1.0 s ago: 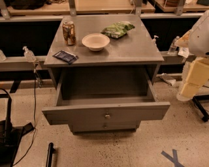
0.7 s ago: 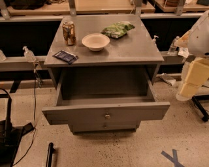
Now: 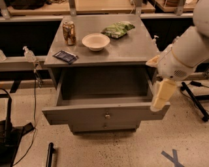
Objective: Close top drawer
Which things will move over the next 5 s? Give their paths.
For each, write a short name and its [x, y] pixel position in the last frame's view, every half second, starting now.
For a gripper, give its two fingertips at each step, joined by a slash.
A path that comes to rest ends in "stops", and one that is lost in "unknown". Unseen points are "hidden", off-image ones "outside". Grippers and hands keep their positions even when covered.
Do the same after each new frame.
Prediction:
grey top drawer: [106, 95] [106, 95] [106, 95] [106, 94] [106, 94] [106, 93] [105, 92] [105, 89] [105, 86] [105, 85] [105, 83]
robot gripper: [146, 64]/[154, 110] [141, 67]/[146, 111] [136, 71]/[139, 113] [133, 75]/[135, 115] [134, 80]/[136, 117] [136, 85]/[137, 119] [135, 83]/[135, 117] [134, 82]/[134, 115] [132, 77]/[132, 110] [130, 73]/[130, 105] [129, 69]/[128, 100]

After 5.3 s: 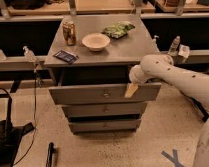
grey top drawer: [105, 83] [105, 82] [105, 82] [105, 82] [105, 82] [105, 82] [105, 82] [105, 82] [104, 80] [104, 79] [104, 78]
robot gripper: [128, 67]/[127, 97] [128, 67]/[127, 100] [126, 72]/[125, 103] [124, 79]/[124, 107] [123, 89]/[123, 104] [123, 97]/[123, 100] [126, 98]/[126, 100] [128, 97]/[128, 99] [128, 95]/[128, 97] [127, 92]/[127, 95] [127, 90]/[127, 93]

